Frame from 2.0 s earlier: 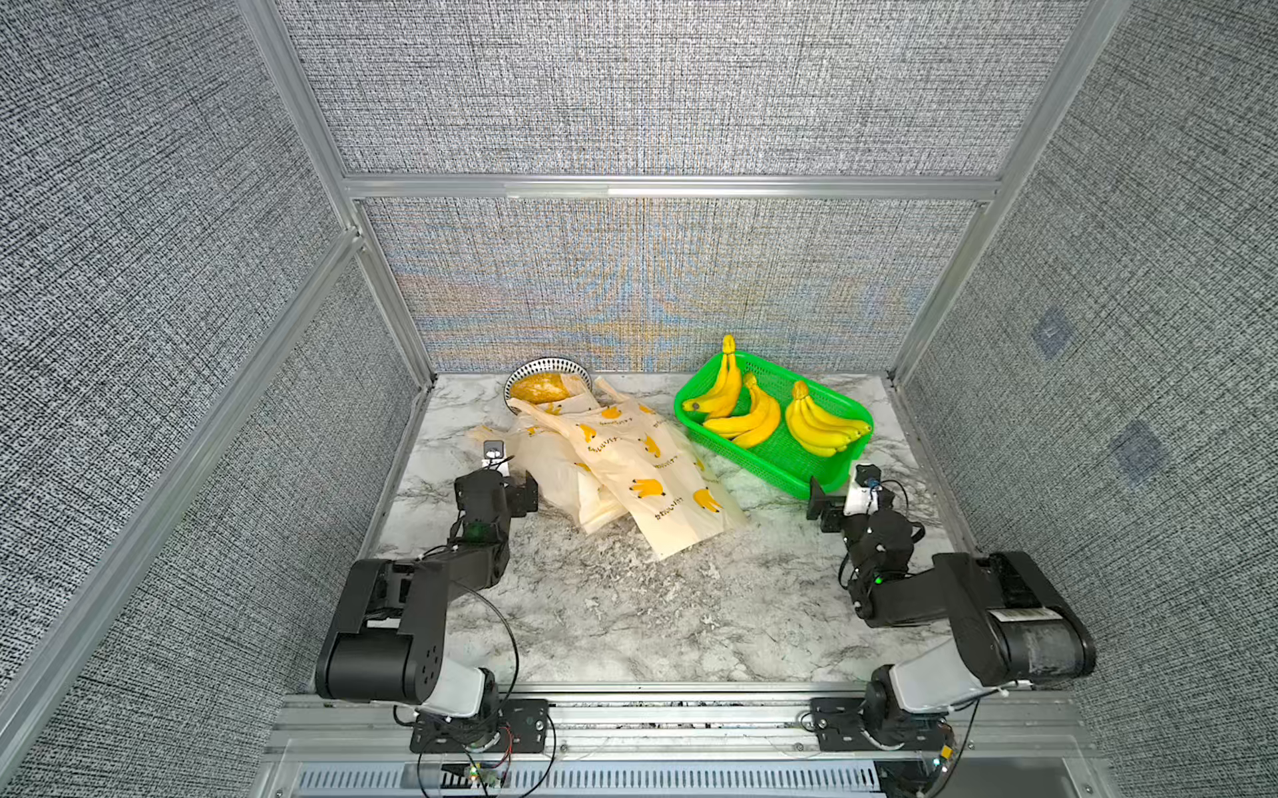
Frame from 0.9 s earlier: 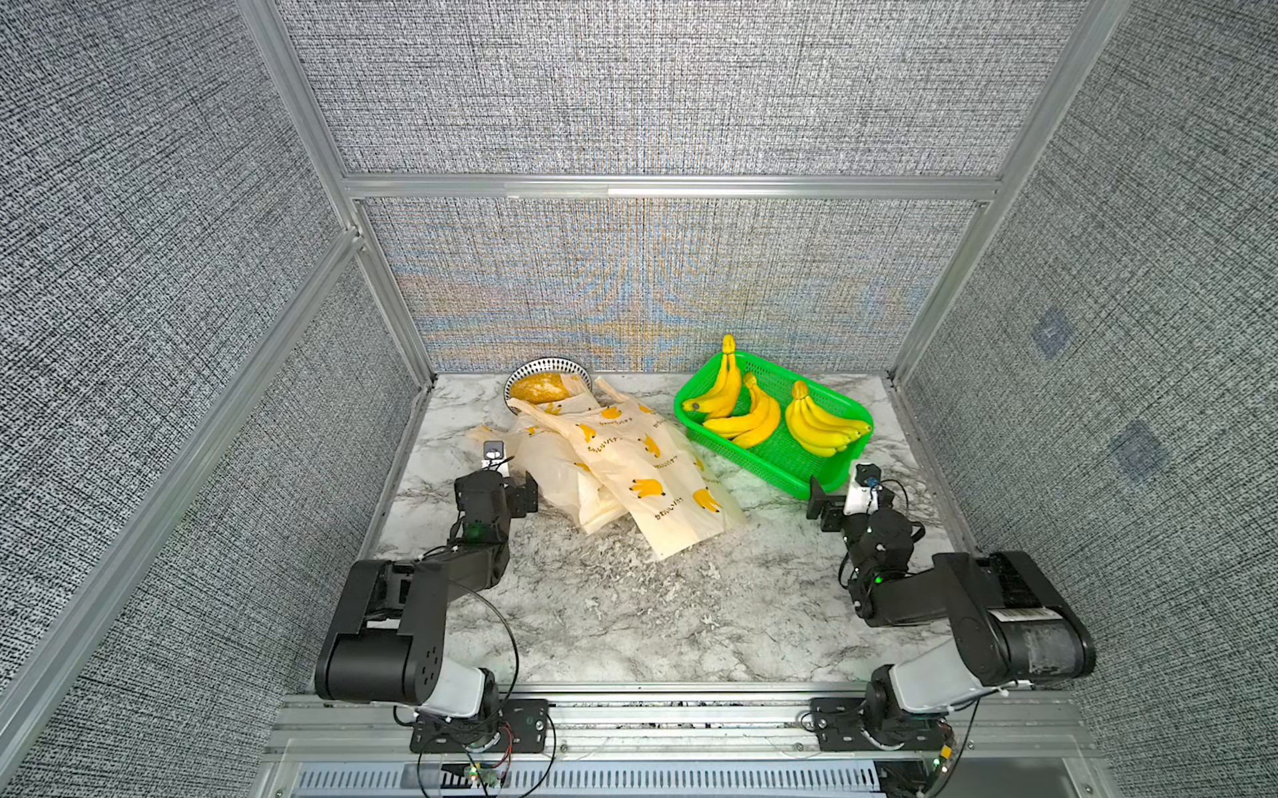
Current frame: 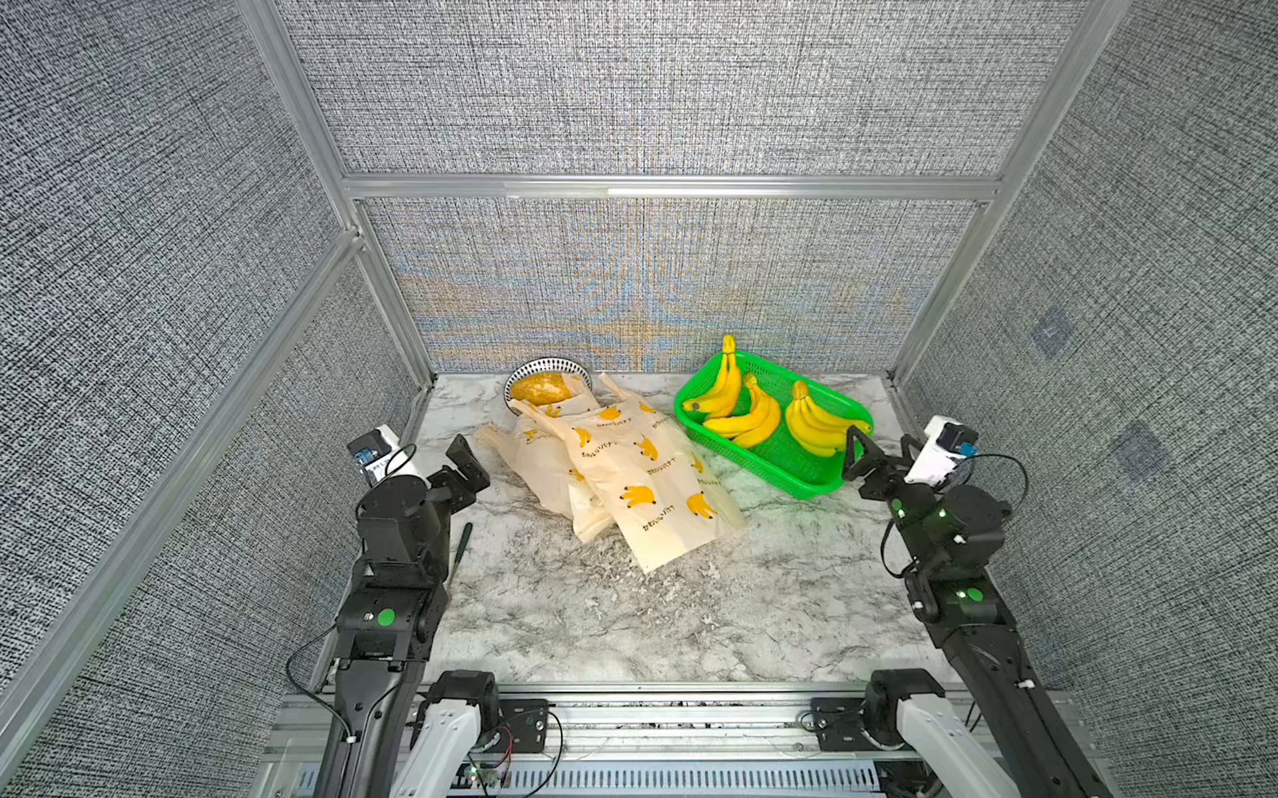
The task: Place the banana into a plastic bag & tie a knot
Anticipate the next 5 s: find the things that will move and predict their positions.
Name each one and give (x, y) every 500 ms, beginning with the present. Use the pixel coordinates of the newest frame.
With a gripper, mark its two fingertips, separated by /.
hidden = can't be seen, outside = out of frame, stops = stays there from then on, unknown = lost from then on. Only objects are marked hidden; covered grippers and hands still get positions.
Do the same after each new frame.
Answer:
banana-print plastic bag: (639, 473) (639, 473) (630, 475) (622, 477) (608, 470) (571, 427) (533, 385) (533, 386) (587, 465) (606, 501) (610, 507)
banana-print plastic bag: (565, 471) (565, 471) (557, 468) (549, 465) (538, 463) (514, 463) (490, 463) (470, 458) stops
robot's left gripper: (407, 469)/(463, 439) (512, 468)/(549, 440) (532, 435)/(563, 406) (537, 445)/(556, 430) (524, 375)/(525, 374) (465, 298)/(466, 298) (465, 251)/(465, 251) (512, 315)/(513, 316) (603, 421)/(603, 421) (616, 446)/(617, 447) (628, 459)/(628, 460)
robot's right gripper: (851, 428)/(898, 437) (788, 477)/(818, 480) (753, 495)/(779, 492) (752, 507)/(779, 504) (739, 507)/(764, 501) (716, 502)/(739, 503) (624, 470)/(639, 474) (621, 465)/(639, 470) (679, 436)/(699, 431) (668, 447)/(686, 452) (663, 447)/(687, 458)

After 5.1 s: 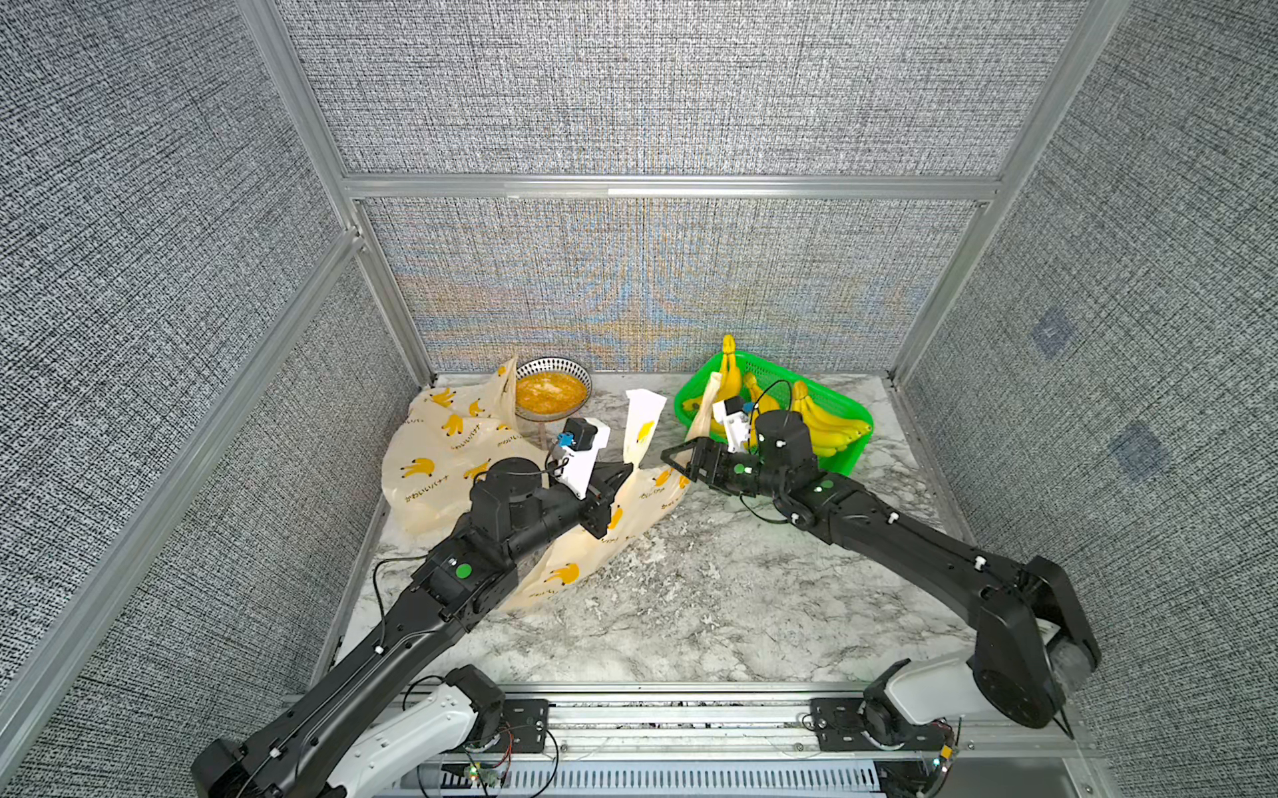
banana-print plastic bag: (611, 509) (628, 488) (627, 476) (637, 487) (636, 497) (637, 499) (635, 483) (633, 467) (631, 470) (627, 464) (631, 459)
robot's left gripper: (631, 466)/(631, 466) (600, 458)/(644, 489) (546, 417)/(607, 428) (508, 389)/(577, 393) (626, 428)/(668, 426) (667, 433)/(668, 433) (589, 399)/(590, 399) (551, 401)/(595, 399) (615, 486)/(665, 517) (623, 458)/(657, 477) (623, 433)/(624, 434)
robot's right gripper: (662, 456)/(683, 467) (665, 440)/(665, 441) (667, 431)/(667, 431) (677, 442)/(677, 442) (671, 453)/(671, 452) (670, 455)/(670, 455) (701, 448)/(701, 448) (705, 457)/(705, 457) (686, 450)/(686, 450) (673, 455)/(673, 455) (705, 420)/(742, 422)

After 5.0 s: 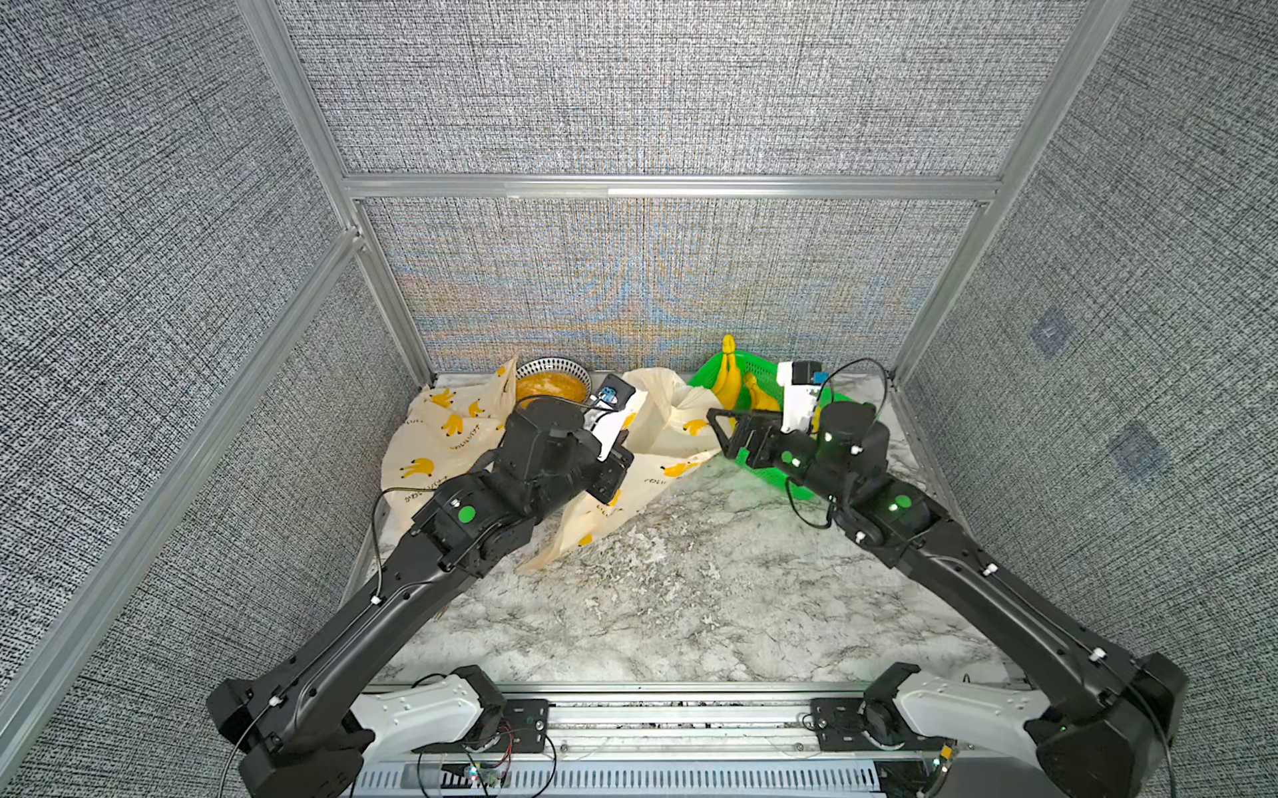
banana-print plastic bag: (631, 459) (637, 483) (634, 494) (639, 503) (650, 508) (650, 508) (645, 501) stops
large yellow banana bunch: (821, 423) hidden (817, 423) (817, 424) (817, 425) (820, 422) (816, 399) (755, 401) (716, 423) (694, 448) (673, 467)
green plastic basket: (773, 423) (773, 423) (773, 423) (773, 423) (773, 423) (789, 420) (800, 417) stops
small yellow banana bunch: (751, 417) (751, 417) (751, 417) (751, 417) (751, 417) (761, 416) (773, 415) stops
robot's left gripper: (624, 433)/(625, 434) (633, 439)/(633, 439) (632, 392)/(632, 392) (665, 435)/(665, 436) (676, 437)/(676, 437) (674, 436)/(675, 436) (654, 418)/(654, 418) (634, 416)/(635, 416) (605, 424)/(606, 425) stops
robot's right gripper: (707, 414)/(746, 415) (677, 434)/(701, 425) (744, 364)/(781, 369) (781, 363)/(821, 372) (785, 394)/(818, 397) (799, 393)/(811, 393) (803, 348)/(809, 348) (754, 350)/(757, 351) (693, 375)/(691, 377) (672, 404)/(669, 407) (696, 416)/(694, 420)

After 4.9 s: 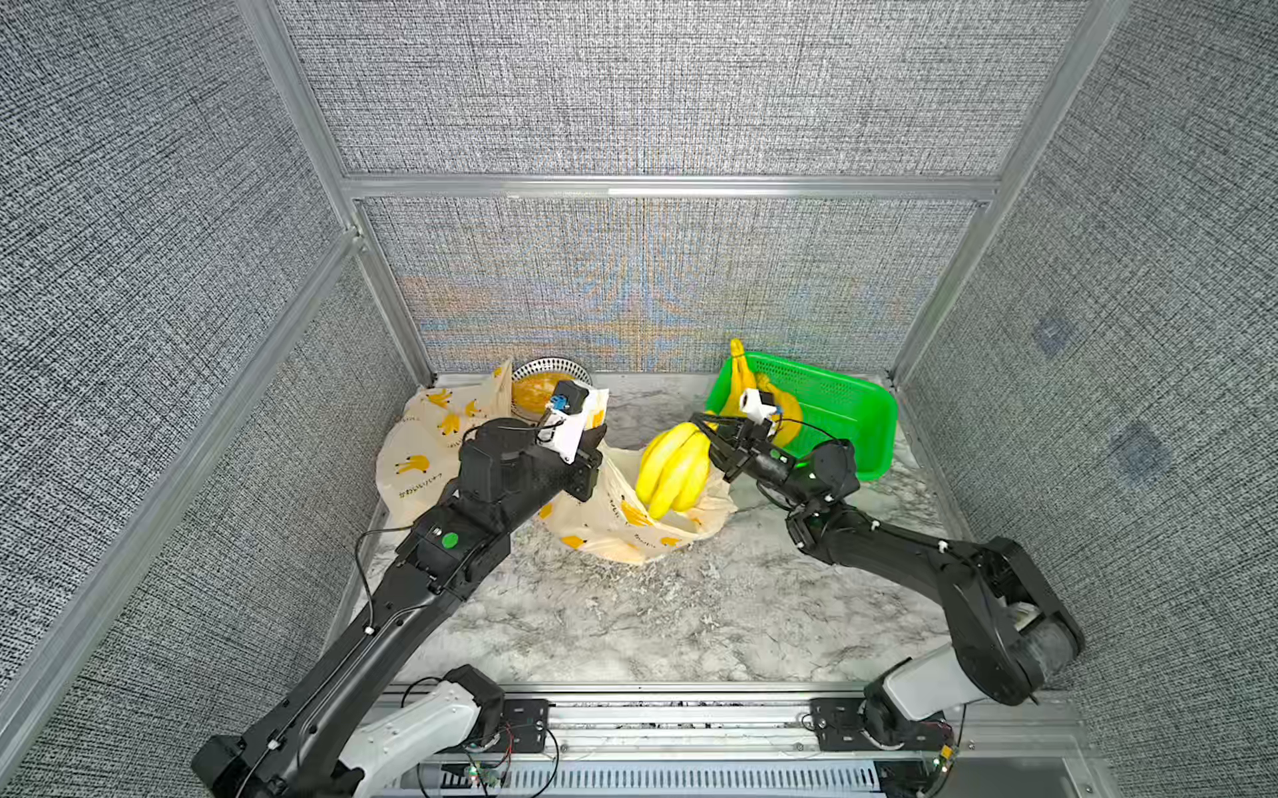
banana-print plastic bag: (635, 499) (639, 495) (631, 497) (625, 500) (622, 502) (621, 504) (620, 505) (618, 507) (616, 509) (639, 512) (679, 518)
large yellow banana bunch: (675, 469) (661, 455) hidden (651, 509) (647, 511) (645, 513) (643, 514) (639, 515) (636, 515) hidden hidden
robot's left gripper: (603, 427)/(604, 428) (623, 413)/(624, 413) (634, 409)/(634, 409) (624, 410)/(624, 410) (626, 421)/(626, 421) (625, 430)/(626, 430) (619, 424)/(619, 424) (629, 448)/(629, 448) (629, 452)/(629, 452) (621, 447)/(621, 447) (620, 430)/(620, 430)
robot's right gripper: (693, 416)/(690, 420) (661, 407)/(662, 410) (613, 433)/(628, 433) (641, 420)/(681, 406) (662, 491)/(694, 470) (665, 500)/(675, 493) (687, 452)/(688, 451) (663, 511)/(686, 494) (645, 518)/(666, 497) (666, 475)/(666, 474) (711, 424)/(715, 421)

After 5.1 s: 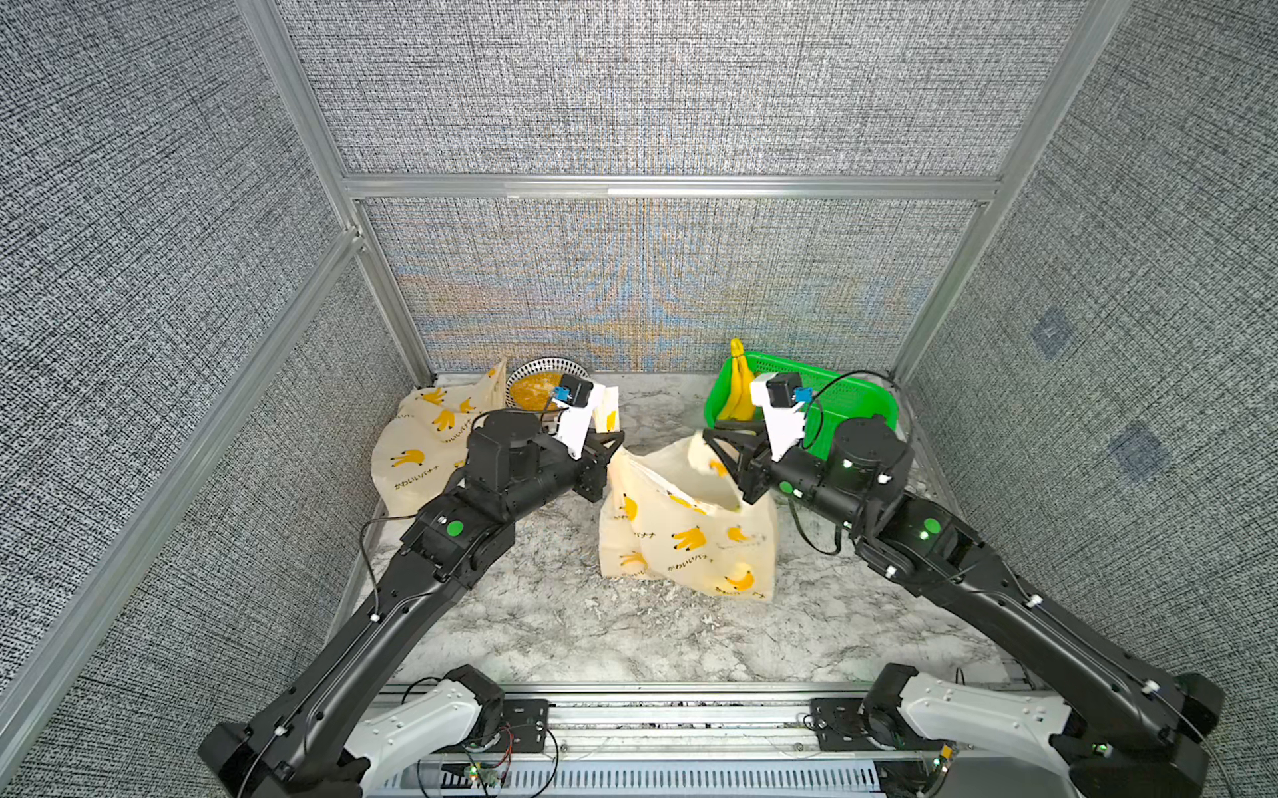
robot's left gripper: (622, 435)/(622, 435) (635, 441)/(635, 441) (622, 438)/(622, 438) (624, 443)/(624, 444) (623, 439)/(624, 439) (622, 430)/(623, 431) (647, 433)/(647, 433) (653, 437)/(653, 438) (665, 436)/(665, 437) (673, 444)/(683, 455) (662, 442)/(686, 472)
robot's right gripper: (704, 432)/(713, 425) (733, 420)/(764, 387) (739, 455)/(752, 418) (719, 479)/(724, 448) (741, 418)/(741, 417) (736, 366)/(736, 366) (727, 405)/(739, 381) (792, 424)/(818, 390) (776, 447)/(777, 442) (733, 444)/(733, 444) (724, 449)/(724, 449)

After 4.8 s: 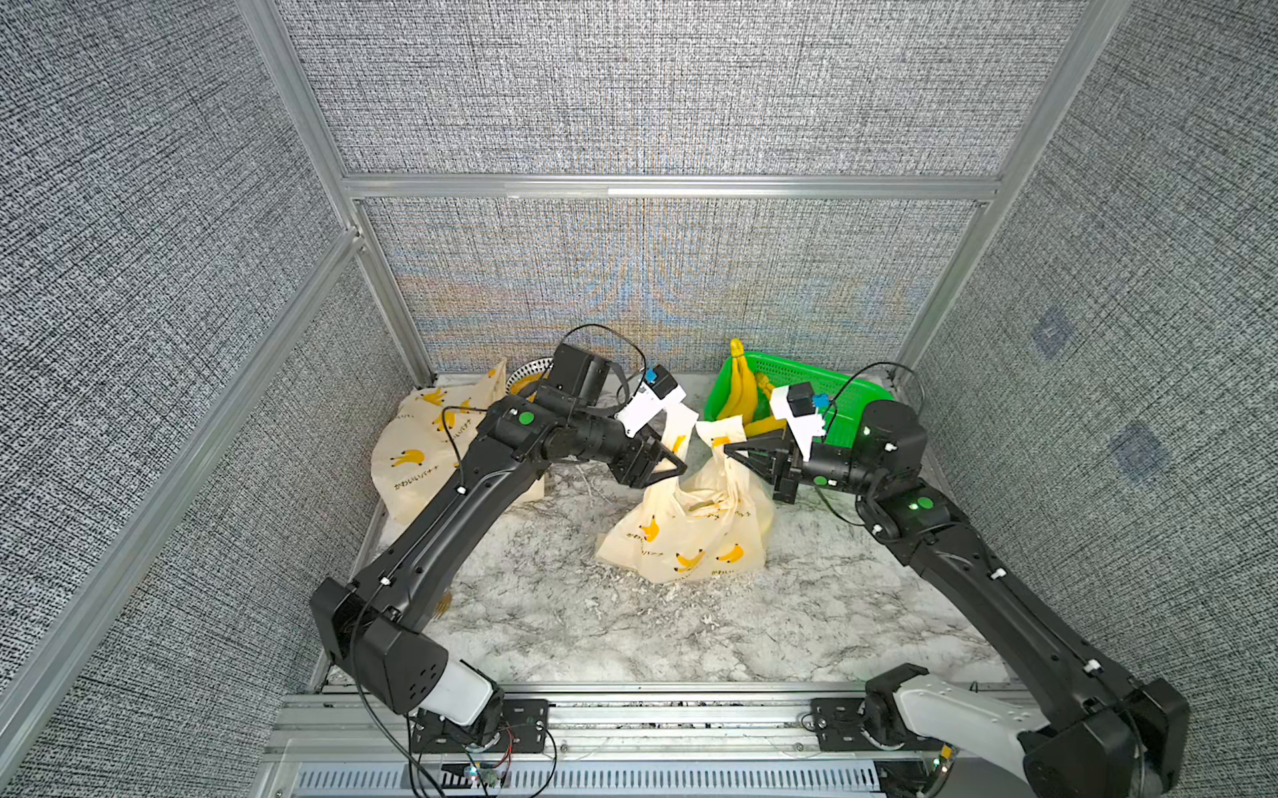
robot's left gripper: (667, 447)/(684, 469) (657, 450)/(673, 469) (683, 436)/(692, 447) (637, 446)/(669, 475) (607, 431)/(650, 458) (630, 443)/(657, 460) (655, 454)/(656, 455) (667, 459)/(667, 460) stops
robot's right gripper: (725, 447)/(725, 447) (728, 455)/(728, 455) (708, 465)/(708, 465) (696, 453)/(696, 453) (681, 461)/(681, 461) (670, 467)/(670, 467) (673, 474)/(680, 456) (687, 427)/(693, 406) (693, 434)/(693, 434) (713, 447)/(714, 446) (732, 463)/(732, 462)

